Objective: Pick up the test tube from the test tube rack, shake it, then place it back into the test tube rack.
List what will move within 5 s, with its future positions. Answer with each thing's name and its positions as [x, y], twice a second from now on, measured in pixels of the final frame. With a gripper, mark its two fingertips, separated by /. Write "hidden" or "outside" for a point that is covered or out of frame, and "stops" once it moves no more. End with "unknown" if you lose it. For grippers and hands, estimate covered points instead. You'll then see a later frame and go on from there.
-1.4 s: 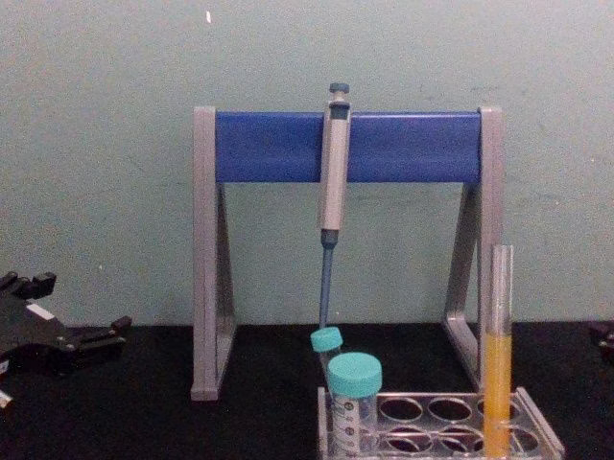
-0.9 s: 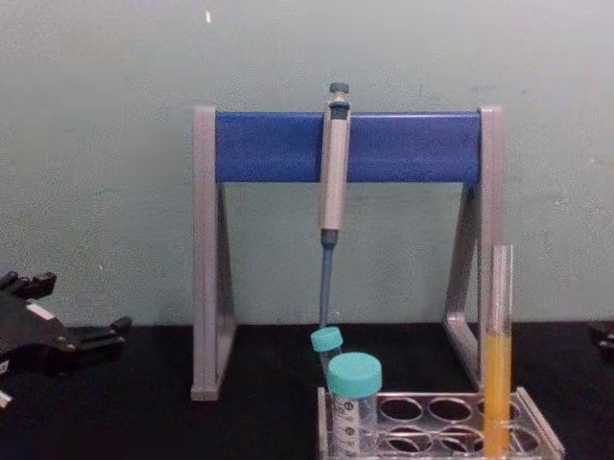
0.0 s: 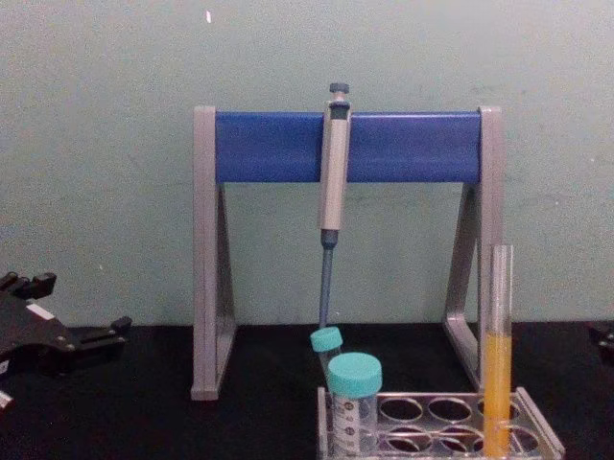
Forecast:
robot's right gripper: [599, 331]/outside [599, 331]/outside [599, 331]/outside [599, 331]/outside [587, 344]/outside [556, 355]/outside [516, 336]/[569, 316] [476, 341]/[522, 321] [457, 347]/[500, 325] [457, 345]/[500, 323] [465, 339]/[491, 326]

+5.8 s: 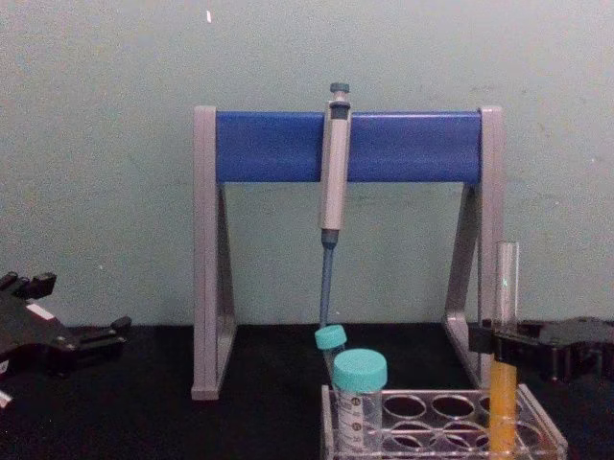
glass test tube with orange liquid: [505, 356] [500, 339] [496, 323] [493, 265] [478, 219] [469, 207] [464, 223] [452, 250] [473, 246] [493, 243] [487, 254]
robot's right gripper: [474, 335]/[485, 330] [463, 331]/[474, 322] [463, 301]/[475, 292] [467, 246]/[480, 239] [451, 191]/[463, 186] [429, 182]/[442, 177] [477, 202]/[490, 197] [421, 223]/[433, 217] [449, 195]/[463, 191] [473, 204]/[487, 200] [457, 229]/[471, 223]

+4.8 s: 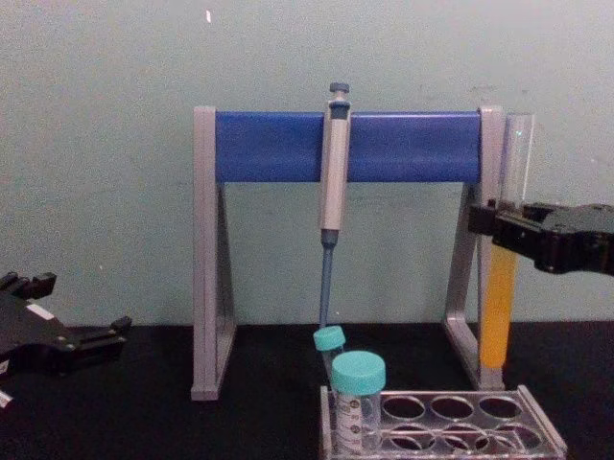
glass test tube with orange liquid: [506, 241] [472, 246] [460, 231] [484, 233] [496, 245] [449, 247] [455, 229] [467, 230] [470, 231] [472, 232] [476, 231]
robot's right gripper: [477, 216]/[490, 211] [421, 223]/[435, 218] [437, 203]/[451, 199] [455, 207]/[469, 203] [475, 224]/[490, 219] [410, 220]/[423, 215] [433, 203]/[447, 199] [443, 206]/[456, 202] [442, 206]/[456, 202] [441, 207]/[455, 203] [444, 202]/[458, 198]

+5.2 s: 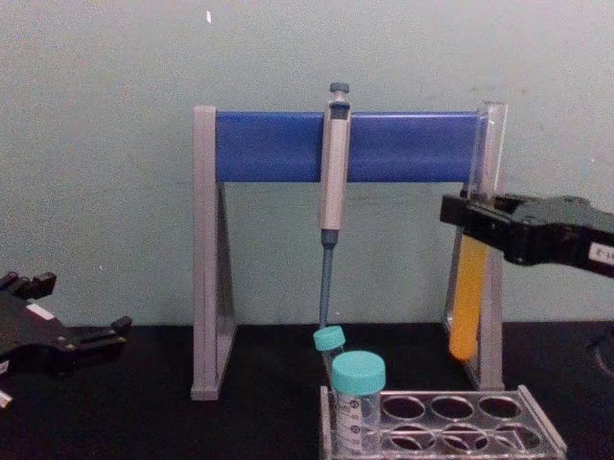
glass test tube with orange liquid: [478, 231] [493, 253] [508, 275] [513, 289] [511, 305] [508, 327] [506, 344] [505, 357] [503, 359] [495, 357] [495, 357]
robot's right gripper: [448, 206]/[462, 201] [469, 238]/[484, 232] [481, 251]/[496, 245] [484, 264]/[498, 258] [482, 277]/[496, 272] [477, 300]/[492, 294] [477, 322]/[491, 316] [474, 336]/[489, 330] [474, 338]/[488, 331] [460, 341]/[496, 325] [450, 347]/[508, 320]

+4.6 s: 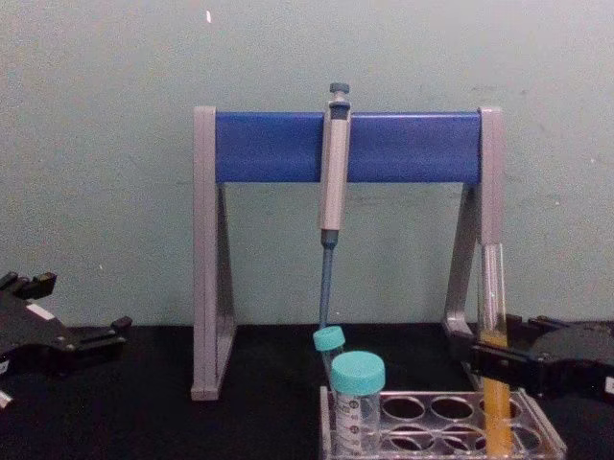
robot's right gripper: [457, 342]/[499, 323] [450, 347]/[508, 320] [479, 353]/[539, 322] [564, 353]/outside [572, 381]/outside [551, 411]/outside stops

